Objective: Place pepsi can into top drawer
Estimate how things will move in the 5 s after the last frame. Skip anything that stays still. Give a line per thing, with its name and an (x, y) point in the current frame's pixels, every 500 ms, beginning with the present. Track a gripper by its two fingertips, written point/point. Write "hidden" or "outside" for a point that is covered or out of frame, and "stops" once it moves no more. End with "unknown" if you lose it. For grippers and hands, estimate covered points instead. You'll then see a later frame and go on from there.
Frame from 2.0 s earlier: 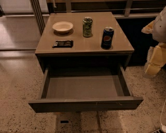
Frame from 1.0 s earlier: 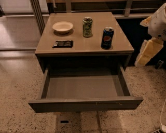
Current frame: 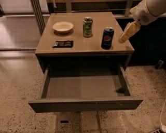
blue Pepsi can: (107, 38) (107, 38) (107, 38) (107, 38) (107, 38) (107, 38) (107, 37) (107, 37) (108, 37) (109, 39) (107, 43)
robot gripper with yellow fingers: (120, 41)/(130, 11) (115, 40)/(125, 13) (110, 39)/(119, 16) (107, 41)/(115, 19) (103, 43)/(111, 23) (103, 41)/(108, 25) (103, 39)/(106, 28) (103, 39)/(106, 27) (105, 39)/(106, 27) (106, 41)/(107, 28) (105, 46)/(104, 32)

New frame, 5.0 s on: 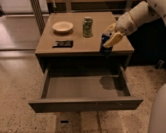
blue Pepsi can: (107, 43) (107, 54) (105, 66) (105, 72) (104, 78) (103, 79) (101, 81) stops
robot gripper with yellow fingers: (105, 46)/(104, 32) (105, 57)/(103, 44) (103, 69)/(101, 57) (102, 75)/(100, 63) (102, 82)/(100, 70) (101, 83)/(99, 71) (100, 84)/(98, 73) (98, 83)/(97, 73) (98, 83)/(97, 72) (98, 83)/(97, 72) (100, 86)/(99, 68)

